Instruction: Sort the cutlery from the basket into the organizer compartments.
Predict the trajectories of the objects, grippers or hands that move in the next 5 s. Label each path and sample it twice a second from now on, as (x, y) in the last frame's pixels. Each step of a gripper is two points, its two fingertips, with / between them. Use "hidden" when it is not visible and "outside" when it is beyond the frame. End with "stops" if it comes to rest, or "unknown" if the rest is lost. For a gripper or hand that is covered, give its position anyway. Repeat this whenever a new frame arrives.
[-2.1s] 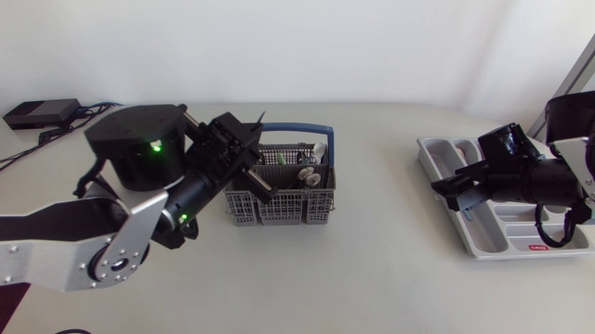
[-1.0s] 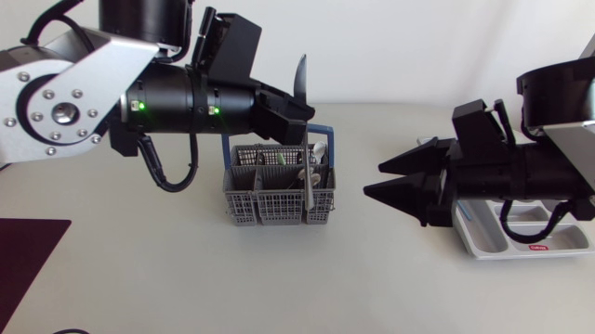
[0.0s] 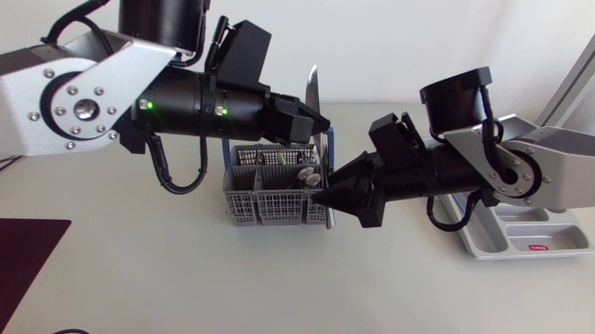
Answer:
metal table knife: (322, 147) (326, 161) (407, 156) (489, 150) (546, 147) (542, 159) (537, 167) hidden hidden hidden hidden
robot's left gripper: (329, 135)/(329, 135) (316, 122)/(328, 126) (249, 50)/(283, 57) (270, 110)/(299, 133) (289, 142)/(314, 170) (290, 144)/(314, 171) (294, 156)/(316, 185) (307, 164)/(326, 193) (303, 160)/(322, 188) (266, 159)/(287, 182) (267, 161)/(290, 182)
robot's right gripper: (309, 200)/(319, 185) (314, 199)/(315, 199) (381, 199)/(382, 198) (494, 185)/(495, 184) (534, 175)/(535, 175) (533, 188)/(534, 188) (529, 192)/(535, 192) (519, 194)/(546, 192) (484, 184)/(514, 180) (404, 182)/(423, 181) (342, 173)/(361, 174)

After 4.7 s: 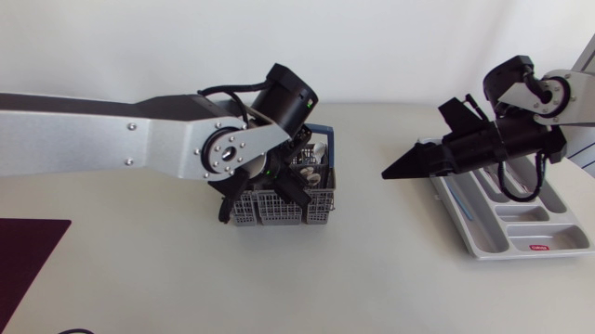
small metal spoon: (305, 187) (305, 187) (305, 187) (305, 187) (305, 187) (305, 187) (301, 184) (328, 161) (418, 165) (485, 191) (517, 214)
robot's left gripper: (267, 163)/(289, 185) (265, 160)/(287, 180) (257, 164)/(279, 184) (252, 161)/(274, 180) (252, 163)/(274, 181) (252, 162)/(274, 181) (252, 162)/(274, 181) (254, 162)/(276, 182) (255, 162)/(277, 182) (259, 166)/(281, 186) (259, 166)/(281, 186)
robot's right gripper: (379, 177)/(397, 178) (327, 173)/(347, 174) (307, 178)/(322, 179) (303, 179)/(309, 179) (308, 185)/(314, 185) (308, 184)/(312, 184) (306, 176)/(307, 176) (322, 150)/(322, 151) (430, 132)/(430, 132) (523, 197)/(523, 197) (552, 223)/(552, 223)

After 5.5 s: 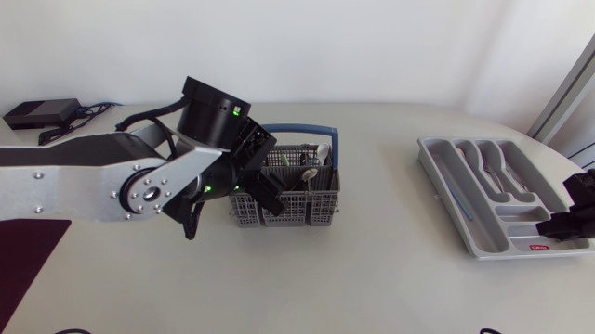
gray cutlery basket with blue handle: (284, 181) (284, 181) (284, 181) (284, 181) (284, 181) (284, 181) (284, 181) (288, 182) (296, 183) (299, 183) (303, 184)
robot's left gripper: (259, 166)/(281, 186) (258, 165)/(281, 186) (262, 166)/(283, 188) (257, 169)/(278, 191) (252, 164)/(274, 185) (251, 165)/(272, 185) (249, 168)/(269, 188) (249, 168)/(270, 187) (250, 168)/(270, 188) (250, 169)/(270, 189) (250, 175)/(270, 195)
robot's right gripper: (541, 236)/(544, 235) (506, 210)/(528, 207) (393, 178)/(411, 178) (340, 156)/(359, 163) (306, 175)/(328, 180) (299, 178)/(319, 182) (295, 169)/(309, 172) (300, 169)/(309, 171) (298, 162)/(302, 163) (302, 170)/(304, 171) (304, 186)/(305, 186)

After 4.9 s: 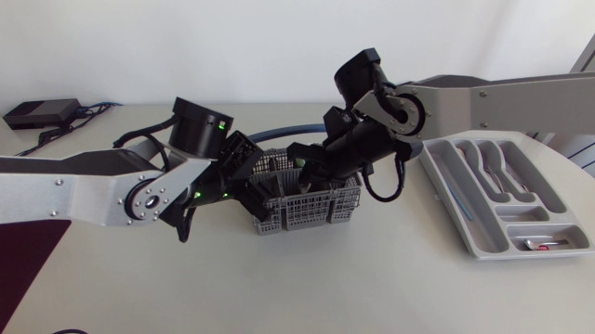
gray cutlery basket with blue handle: (301, 184) (312, 187) stops
small metal spoon: (301, 191) (315, 198) (341, 189) (368, 180) (438, 202) (513, 205) (552, 232) (545, 240) (537, 241) stops
robot's left gripper: (250, 173)/(270, 193) (252, 178)/(271, 198) (253, 179)/(273, 200) (255, 180)/(274, 201) (256, 181)/(276, 203) (255, 179)/(275, 201) (259, 177)/(278, 200) (259, 173)/(279, 196) (255, 169)/(276, 192) (240, 178)/(260, 201) (251, 204)/(255, 210)
robot's right gripper: (303, 183)/(304, 184) (315, 195)/(315, 195) (324, 178)/(325, 178) (367, 175)/(367, 175) (444, 202)/(444, 202) (511, 201)/(511, 201) (561, 222)/(561, 222) (558, 242)/(558, 242) (519, 231)/(528, 237) (460, 172)/(485, 184) (398, 154)/(408, 159)

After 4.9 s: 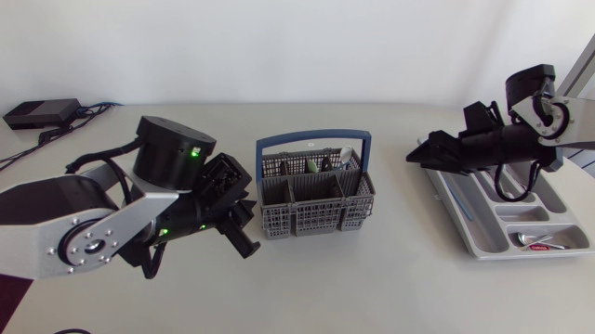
robot's left gripper: (246, 201)/(254, 210) (264, 230)/(264, 230) (267, 231)/(267, 231) (259, 203)/(259, 203) (245, 174)/(245, 174) (283, 174)/(292, 187) (317, 184)/(326, 202) (330, 190)/(336, 203) (333, 193)/(334, 195) (327, 183)/(327, 183) (294, 175)/(294, 175)
robot's right gripper: (406, 160)/(422, 168) (369, 142)/(370, 142) (352, 146)/(352, 146) (362, 178)/(362, 178) (380, 188)/(381, 188) (396, 212)/(408, 210) (407, 219)/(421, 215) (407, 218)/(421, 214) (407, 218)/(421, 214) (407, 221)/(420, 217) (404, 211)/(419, 202)

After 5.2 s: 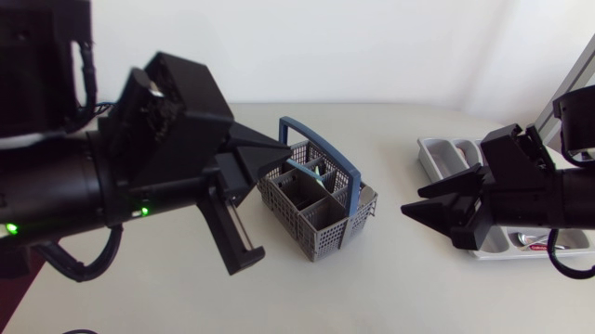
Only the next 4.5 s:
light blue straw: (300, 167) (334, 194) (347, 199) (356, 202) (401, 194) (472, 173) (470, 192) (459, 195) stops
robot's left gripper: (291, 164)/(292, 164) (320, 173)/(321, 173) (335, 168)/(335, 168) (328, 157)/(331, 159) (288, 82)/(316, 86) (249, 134)/(280, 154) (238, 159)/(265, 182) (238, 167)/(264, 189) (237, 178)/(248, 187) (256, 188)/(256, 188)
robot's right gripper: (399, 212)/(418, 195) (364, 221)/(380, 186) (340, 215)/(352, 189) (340, 209)/(342, 206) (384, 215)/(384, 214) (470, 174)/(471, 174) (463, 194)/(464, 194) (456, 191)/(469, 189) (409, 171)/(413, 169) (369, 199)/(369, 199)

